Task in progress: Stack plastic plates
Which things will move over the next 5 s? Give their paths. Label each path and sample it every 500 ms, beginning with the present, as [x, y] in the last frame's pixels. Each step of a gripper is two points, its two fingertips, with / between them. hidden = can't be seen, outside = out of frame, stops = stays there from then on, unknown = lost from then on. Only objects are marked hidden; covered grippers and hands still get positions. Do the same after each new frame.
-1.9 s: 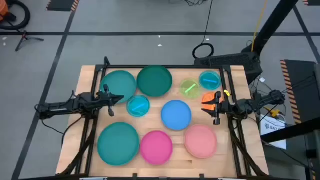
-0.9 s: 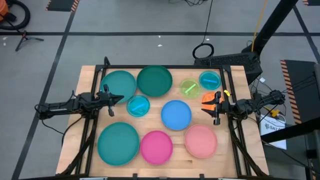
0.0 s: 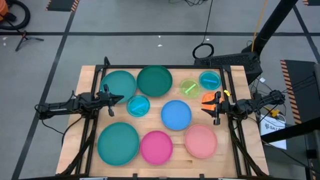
robot's left gripper: [124, 97]/[124, 97] [124, 97]/[124, 97] [124, 96]/[124, 97] [117, 97]/[117, 97] [109, 91]/[109, 92] [107, 90]/[106, 90] stops
robot's right gripper: [201, 110]/[201, 105] [201, 110]/[201, 105] [201, 110]/[201, 105] [198, 106]/[199, 101] [185, 104]/[186, 98] [161, 109]/[162, 104] [141, 118]/[142, 113] [127, 123]/[128, 118] [131, 129]/[133, 125] [133, 129]/[135, 125] [129, 128]/[131, 124]

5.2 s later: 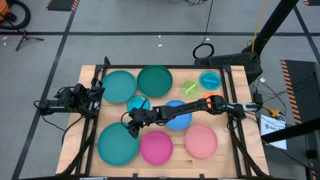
large teal plate: [118, 144] [118, 144] [118, 144] [118, 144] [118, 144] [118, 144] [119, 144] [118, 145] [117, 147] [117, 149] [135, 133]
robot's right gripper: [126, 128]/[128, 125] [126, 131]/[128, 128] [122, 131]/[124, 127] [127, 128]/[129, 125] [131, 129]/[134, 125] [134, 131]/[137, 126] [133, 131]/[136, 126] [132, 129]/[134, 127] [129, 129]/[129, 129] [126, 127]/[126, 127] [146, 110]/[146, 110]

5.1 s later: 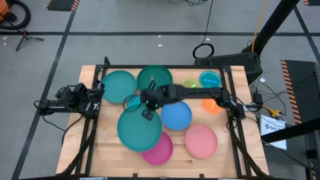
large teal plate: [139, 129] [145, 110] [151, 91] [155, 76] [155, 78] [154, 80] stops
robot's left gripper: [105, 91]/[104, 92] [112, 98]/[112, 98] [107, 91]/[107, 91] [107, 85]/[107, 85] [107, 84]/[107, 84] [113, 86]/[114, 86] [126, 88]/[126, 89] [132, 90]/[132, 90] [122, 103]/[122, 103] [121, 100]/[121, 101] [123, 97]/[124, 103]
robot's right gripper: [149, 105]/[149, 105] [155, 80]/[155, 80] [161, 61]/[161, 61] [164, 63]/[165, 63] [163, 63]/[164, 63] [162, 63]/[164, 61] [166, 81]/[167, 77] [180, 91]/[180, 87] [182, 96]/[182, 93] stops

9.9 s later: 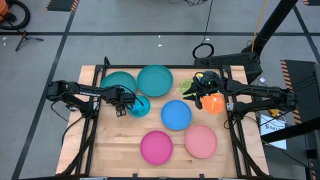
large teal plate: [118, 87] [118, 87] [118, 87] [119, 83] [120, 76] [143, 73] [149, 71] [152, 77] [154, 81] stops
robot's left gripper: [120, 99]/[121, 105] [121, 100]/[123, 106] [122, 101]/[122, 103] [119, 100]/[120, 100] [125, 92]/[125, 93] [145, 90]/[145, 90] [151, 88]/[151, 88] [153, 90]/[154, 91] [153, 89]/[154, 91] [154, 95]/[154, 97] [138, 93]/[138, 95]

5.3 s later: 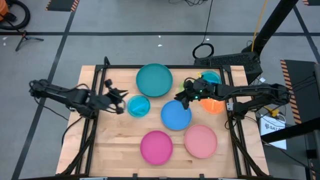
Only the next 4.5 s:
blue plate: [176, 115] [176, 115] [176, 115] [176, 115] [176, 115] [175, 115] [172, 108] [162, 92] [155, 78] [156, 74]
robot's left gripper: [127, 91]/[128, 92] [113, 82]/[114, 84] stops
robot's right gripper: [174, 98]/[175, 95] [165, 99]/[167, 97] [185, 107]/[188, 104] [186, 105]/[189, 102] [184, 106]/[187, 103] [184, 104]/[184, 104] [182, 99]/[182, 98] [172, 83]/[172, 83] [167, 70]/[167, 70] [168, 69]/[168, 69]

